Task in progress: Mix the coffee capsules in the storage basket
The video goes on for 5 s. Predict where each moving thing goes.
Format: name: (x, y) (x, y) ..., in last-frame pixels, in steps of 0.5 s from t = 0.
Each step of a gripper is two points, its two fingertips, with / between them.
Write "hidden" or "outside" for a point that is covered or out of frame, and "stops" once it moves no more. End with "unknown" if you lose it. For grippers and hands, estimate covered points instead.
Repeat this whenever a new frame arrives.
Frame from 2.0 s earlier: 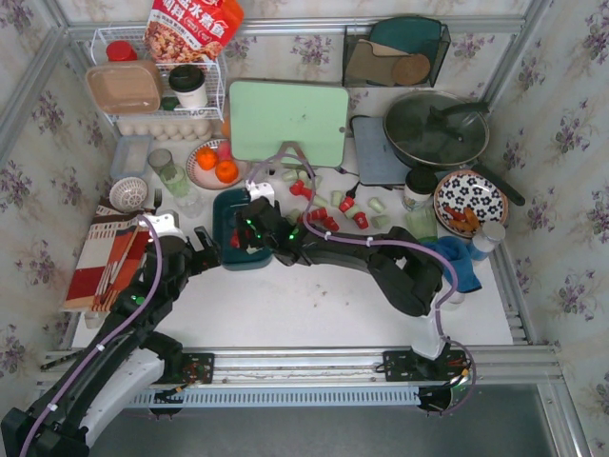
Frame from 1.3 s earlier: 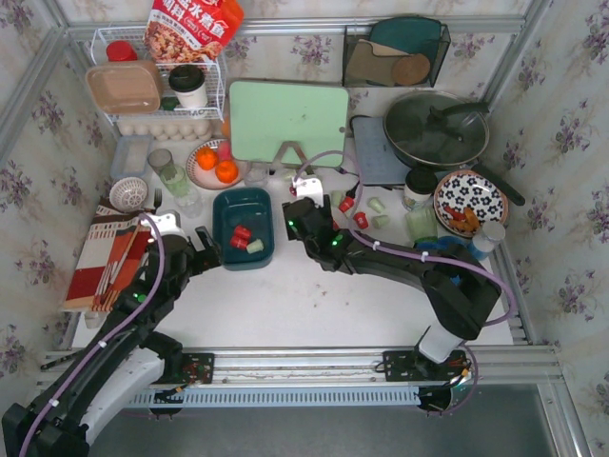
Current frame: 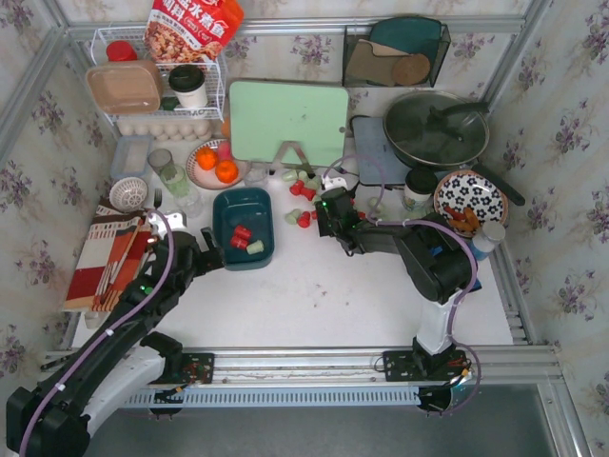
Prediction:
robot's left gripper: (190, 258)/(221, 250) (190, 258)/(222, 250) (191, 257)/(222, 249) (190, 256)/(221, 248) (190, 256)/(221, 247) (193, 256)/(223, 249) (234, 231)/(261, 234) (299, 217)/(317, 223) (301, 214)/(317, 221) (304, 209)/(316, 214) (303, 218)/(312, 221)
robot's right gripper: (323, 224)/(338, 220) (323, 223)/(334, 220) (324, 217)/(336, 215) (257, 222)/(268, 216) (247, 241)/(262, 232) (261, 232)/(279, 223) (325, 228)/(347, 224) (344, 215)/(367, 215) (357, 228)/(383, 229) (353, 230)/(378, 229) (351, 230)/(376, 229)

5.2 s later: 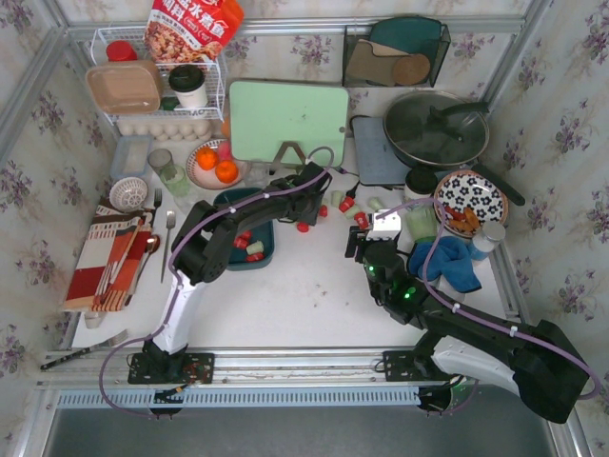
red coffee capsule: (303, 226) (302, 221) hidden hidden hidden (239, 258) stops
robot's left gripper: (303, 219)/(311, 222) (304, 213)/(311, 215) (277, 208)/(284, 210) (252, 228)/(259, 230) (247, 230)/(258, 231) (236, 224)/(254, 226) (227, 229)/(244, 230) (227, 231)/(244, 233) (228, 230)/(245, 232) (221, 231)/(239, 233) (209, 231)/(227, 231)
robot's right gripper: (351, 230)/(376, 229) (351, 230)/(376, 229) (351, 230)/(376, 229) (348, 233)/(373, 231) (342, 236)/(368, 233) (349, 227)/(373, 229) (356, 211)/(374, 213) (354, 218)/(370, 220) (357, 219)/(364, 220) (321, 207)/(332, 206) (247, 227)/(257, 222)

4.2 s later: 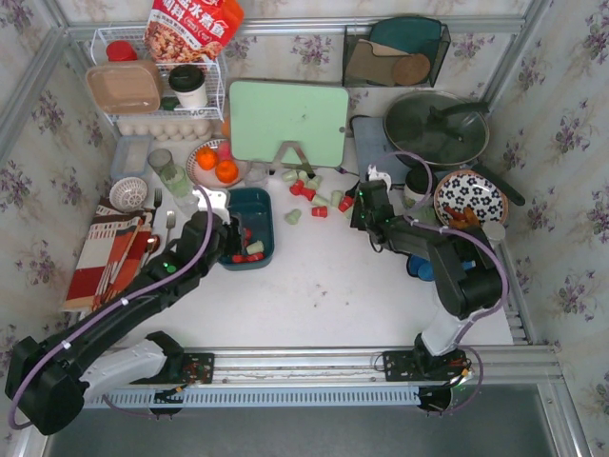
robot's left gripper: (227, 230)/(244, 232) (214, 232)/(232, 232) (208, 231)/(226, 231) (210, 232)/(228, 232) (234, 225)/(252, 227) (279, 211)/(295, 214) (292, 209)/(307, 213) (290, 216)/(302, 219) (293, 213)/(301, 215) (275, 202)/(283, 204) (246, 229)/(255, 231)
robot's right gripper: (355, 217)/(365, 218) (276, 208)/(287, 205) (245, 235)/(257, 229) (251, 233)/(269, 224) (318, 231)/(342, 226) (343, 216)/(371, 215) (354, 213)/(381, 213) (351, 215)/(379, 214) (350, 215)/(378, 214) (350, 215)/(377, 214) (344, 217)/(371, 215)

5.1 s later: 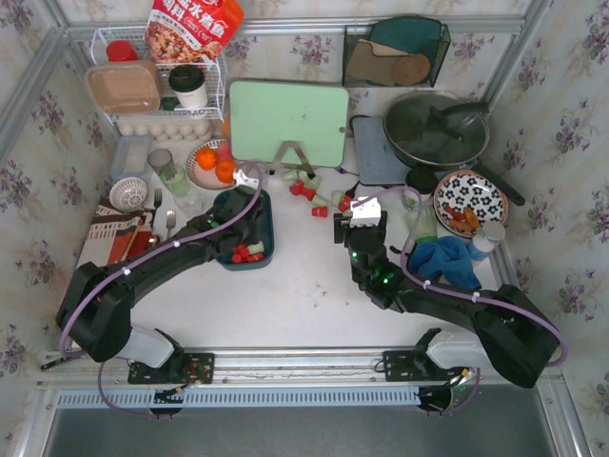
red coffee capsule: (320, 211) (320, 211) hidden hidden hidden hidden hidden (260, 235) stops
robot's left gripper: (245, 230)/(254, 232) (236, 233)/(255, 236) (217, 225)/(239, 228) (208, 243)/(231, 246) (210, 244)/(232, 247) (199, 246)/(222, 247) (194, 245)/(217, 245) (195, 246)/(218, 246) stops
robot's right gripper: (343, 216)/(370, 214) (340, 217)/(365, 217) (319, 214)/(339, 213) (307, 208)/(328, 206) (312, 209)/(327, 207) (255, 209)/(271, 203) (242, 227)/(264, 216) (278, 210)/(300, 203) (354, 209)/(377, 212) (377, 215)/(397, 222) (373, 219)/(386, 224)

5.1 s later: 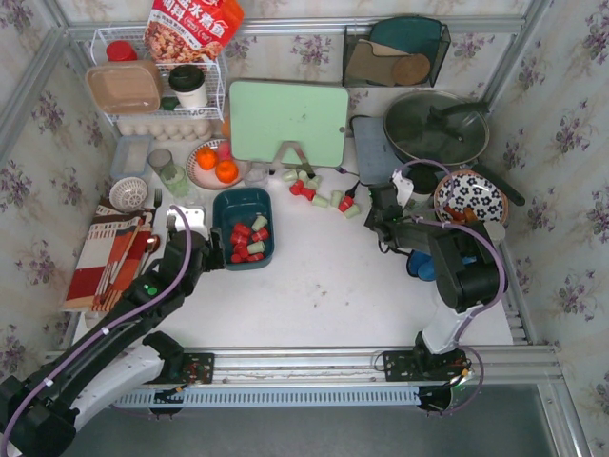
pale green coffee capsule: (321, 201) hidden (321, 201) (321, 201) (321, 201) (321, 201) hidden hidden hidden hidden (253, 216)
robot's left gripper: (200, 245)/(222, 246) (199, 245)/(222, 245) (195, 245)/(218, 245) (194, 245)/(217, 245) (201, 246)/(224, 246) (250, 218)/(271, 222) (307, 200)/(326, 207) (316, 191)/(334, 198) (307, 200)/(323, 205) (298, 196)/(311, 200) (241, 211)/(255, 212)
robot's right gripper: (374, 220)/(384, 223) (333, 207)/(345, 208) (245, 228)/(256, 224) (233, 226)/(253, 218) (269, 215)/(293, 207) (342, 217)/(369, 215) (352, 215)/(379, 216) (351, 211)/(378, 213) (349, 213)/(376, 215) (348, 214)/(375, 215) (345, 216)/(371, 216)

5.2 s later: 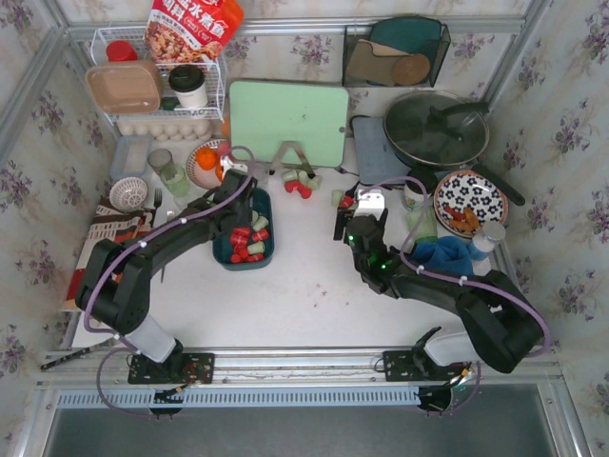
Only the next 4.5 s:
pale green coffee capsule: hidden hidden hidden hidden (348, 220) hidden hidden hidden (249, 236) (249, 237)
robot's left gripper: (230, 217)/(245, 218) (233, 218)/(249, 217) (220, 211)/(249, 209) (217, 219)/(246, 216) (219, 220)/(247, 217) (219, 219)/(247, 216) (215, 219)/(243, 216) (202, 225)/(231, 222) (192, 238)/(222, 235) (202, 239)/(232, 237)
robot's right gripper: (341, 218)/(367, 218) (339, 220)/(365, 219) (344, 213)/(366, 215) (342, 202)/(359, 207) (345, 206)/(360, 211) (348, 212)/(361, 216) (342, 219)/(352, 221) (284, 198)/(295, 198) (244, 221)/(264, 216) (284, 213)/(305, 209)

